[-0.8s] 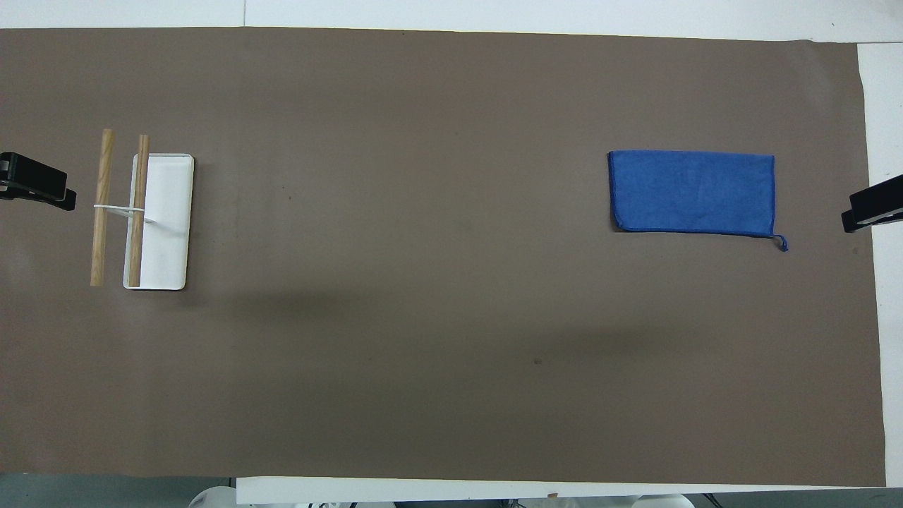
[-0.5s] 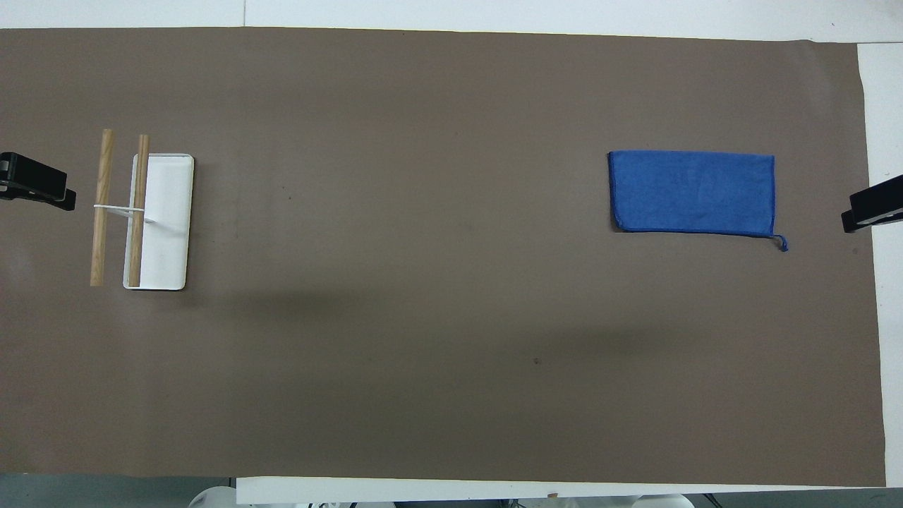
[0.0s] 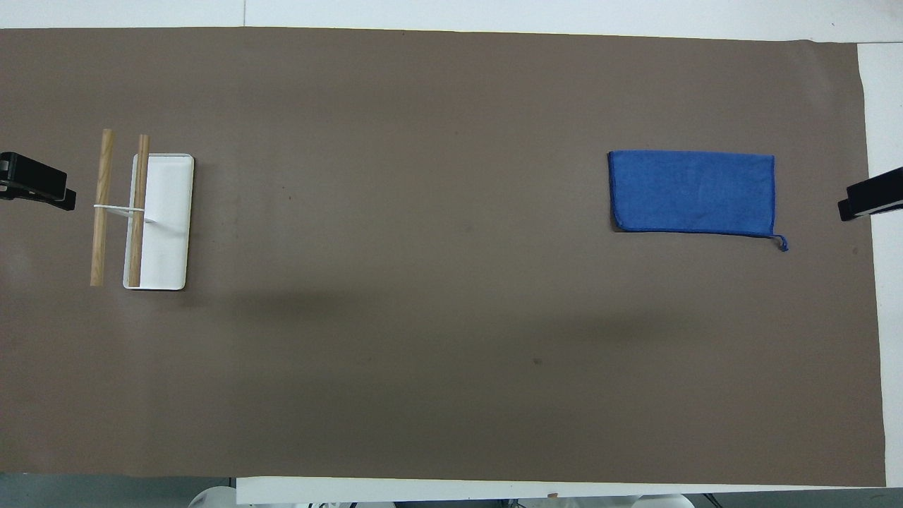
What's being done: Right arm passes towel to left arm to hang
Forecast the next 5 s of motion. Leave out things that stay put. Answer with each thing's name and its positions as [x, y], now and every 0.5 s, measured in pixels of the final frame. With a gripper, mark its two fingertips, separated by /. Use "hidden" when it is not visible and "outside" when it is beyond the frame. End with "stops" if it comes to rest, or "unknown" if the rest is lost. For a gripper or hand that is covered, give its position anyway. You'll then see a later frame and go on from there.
blue towel: [691, 192] [691, 192] [691, 192] [691, 192] [689, 192] [683, 194] [655, 181] [587, 176] [500, 187] [447, 199] [423, 205]
robot's left gripper: [63, 200]/outside [63, 200]/outside [63, 200]/outside [63, 200]/outside [63, 200]/outside [63, 200]/outside [46, 201]/outside [71, 216]/outside [201, 163]/[164, 220] [298, 157]/[281, 222] [347, 170]/[334, 223]
robot's right gripper: outside/[845, 212] [782, 168]/[722, 177] [728, 191]/[678, 197] [713, 193]/[668, 199] [699, 197]/[679, 200] [691, 202]/[688, 202] [693, 182]/[690, 183] [606, 173]/[603, 172] [509, 180]/[507, 177] [451, 193]/[449, 189] [429, 198]/[427, 194]

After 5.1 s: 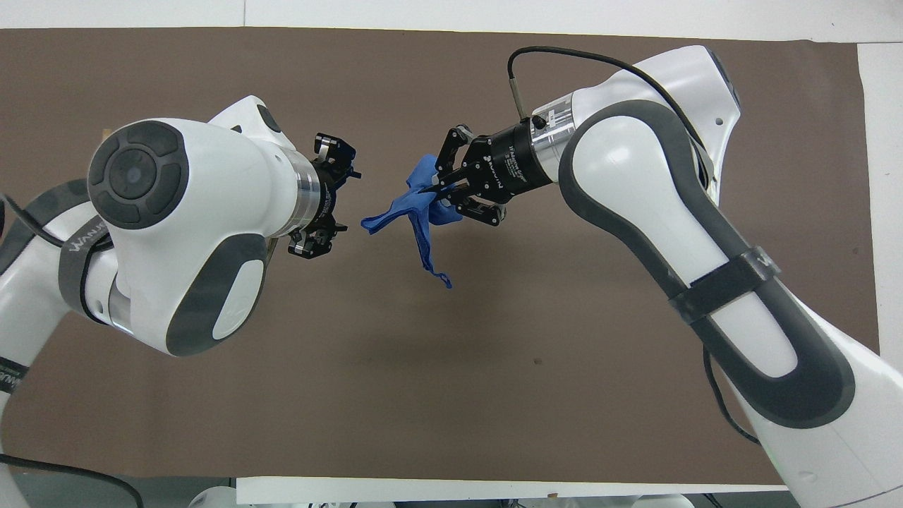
blue towel: [419, 206] [419, 206] [413, 207] [397, 213] [356, 227] [268, 226] [167, 207] [115, 196] [104, 199] [121, 202] [133, 203]
robot's left gripper: [350, 174]/[337, 222] [370, 201]/[357, 245] [366, 215]/[362, 228] [359, 217]/[359, 218] [330, 213]/[329, 215] [210, 207]/[209, 209] [79, 188]/[79, 190] outside outside outside outside
robot's right gripper: [425, 200]/[423, 196] [421, 200]/[419, 196] [414, 202]/[412, 198] [416, 206]/[411, 196] [502, 212]/[457, 181] [692, 171]/[628, 172] outside/[840, 183] outside/[846, 194] outside/[843, 209] outside/[837, 227] outside/[836, 230]

